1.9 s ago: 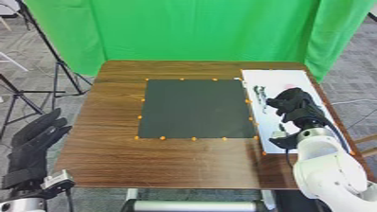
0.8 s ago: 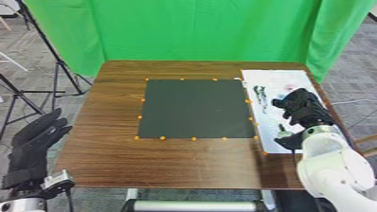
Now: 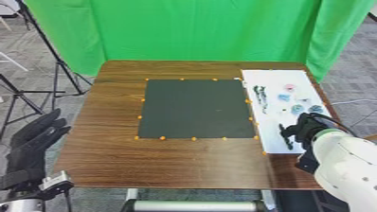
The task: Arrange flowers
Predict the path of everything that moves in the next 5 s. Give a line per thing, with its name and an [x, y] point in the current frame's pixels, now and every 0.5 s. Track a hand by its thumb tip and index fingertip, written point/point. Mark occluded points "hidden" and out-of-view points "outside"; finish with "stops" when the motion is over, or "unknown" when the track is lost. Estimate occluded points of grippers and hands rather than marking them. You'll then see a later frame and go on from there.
single dark green sprig: [286, 135] [286, 135] [286, 135] [286, 135] [286, 135] [285, 135] [283, 133] [278, 127] [272, 121] [257, 114] [209, 114]
right: [282, 134]/[295, 131] [285, 138]/[293, 136] [284, 141]/[291, 138] [283, 141]/[288, 137] [281, 141]/[287, 136] [281, 140]/[286, 136] [278, 137]/[284, 133] [274, 130]/[279, 127] [270, 123]/[275, 120] [255, 115]/[260, 112] [208, 115]/[212, 112]

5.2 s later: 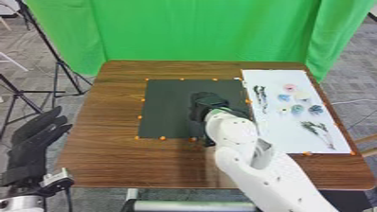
single dark green sprig: [192, 118] hidden hidden hidden hidden hidden hidden hidden [168, 126] stops
left: [72, 125]/[61, 107] [79, 115]/[68, 96] [90, 110]/[81, 92] [94, 108]/[85, 90] [96, 106]/[87, 88] [97, 105]/[89, 88] [93, 108]/[85, 91] [79, 118]/[68, 100] [75, 123]/[64, 106] [77, 124]/[67, 106] [80, 125]/[70, 107]
right: [191, 117]/[195, 114] [168, 122]/[172, 118] [162, 123]/[167, 119] [164, 125]/[169, 122] [163, 125]/[169, 122] [159, 126]/[168, 122] [153, 125]/[165, 120] [146, 105]/[159, 95] [194, 98]/[207, 90] [245, 107]/[258, 102] [297, 116]/[308, 115]

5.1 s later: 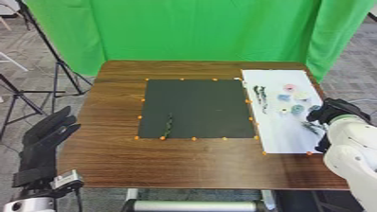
branched green sprig: [318, 132] [318, 132] [318, 132] [320, 130] [316, 119] [291, 103] [236, 100] [203, 112] [189, 120] [185, 124] [183, 124]
left: [80, 125]/[70, 107] [80, 125]/[69, 107] [79, 125]/[68, 107] [79, 125]/[68, 107] [79, 125]/[68, 106] [78, 124]/[67, 106] [79, 123]/[68, 105] [83, 119]/[74, 101] [87, 116]/[78, 97] [91, 113]/[82, 95] [93, 113]/[84, 94]
right: [307, 118]/[319, 117] [307, 128]/[317, 125] [309, 134]/[317, 129] [313, 130]/[318, 127] [310, 118]/[316, 115] [289, 100]/[295, 99] [234, 97]/[239, 95] [199, 108]/[204, 106] [186, 117]/[191, 115] [182, 123]/[186, 120] [180, 124]/[185, 121]

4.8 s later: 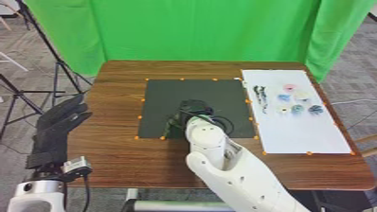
left: [92, 113]/[83, 94] [94, 112]/[85, 94] [94, 113]/[85, 95] [94, 114]/[85, 95] [92, 115]/[84, 97] [88, 117]/[80, 99] [85, 119]/[76, 101] [85, 119]/[76, 101] [87, 118]/[78, 100] stops
right: [181, 124]/[186, 121] [178, 122]/[184, 120] [176, 120]/[184, 117] [175, 117]/[183, 114] [174, 113]/[185, 110] [176, 107]/[188, 105] [177, 102]/[191, 100] [198, 98]/[212, 97] [232, 97]/[243, 95] [258, 96]/[268, 94] [258, 99]/[266, 96]

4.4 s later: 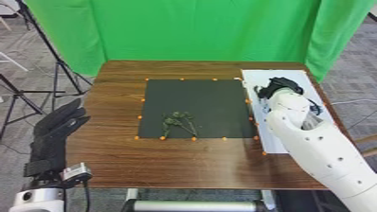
two-pronged green sprig: [261, 98] [261, 98] [261, 98] [261, 98] [261, 97] [256, 89] [247, 92] [235, 104] [224, 117] [221, 120] [220, 121]
right: [259, 95]/[269, 93] [258, 99]/[266, 96] [257, 102]/[264, 98] [257, 104]/[262, 100] [256, 102]/[260, 98] [253, 93]/[257, 90] [245, 95]/[250, 93] [234, 109]/[238, 106] [223, 122]/[227, 118] [220, 126]/[225, 122] [218, 126]/[225, 122]

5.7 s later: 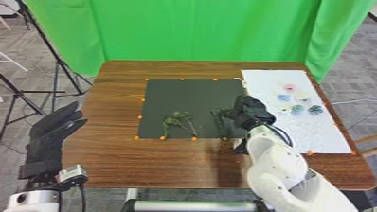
cream flower with dark centre: [284, 110] hidden hidden hidden hidden hidden hidden [212, 93] [170, 104] [151, 119] hidden
left: [87, 120]/[78, 102] [89, 120]/[80, 102] [90, 119]/[81, 101] [90, 118]/[81, 100] [91, 117]/[82, 99] [91, 118]/[82, 100] [77, 121]/[65, 102] [69, 124]/[57, 107] [71, 121]/[59, 103] [77, 119]/[66, 102] [80, 115]/[70, 98]
right: [221, 114]/[234, 112] [252, 101]/[264, 101] [267, 106]/[277, 107] [274, 110]/[284, 110] [274, 114]/[284, 110] [277, 115]/[283, 111] [261, 101]/[266, 97] [210, 96]/[213, 91] [168, 107]/[170, 101] [149, 122]/[149, 116] [148, 127]/[146, 119]

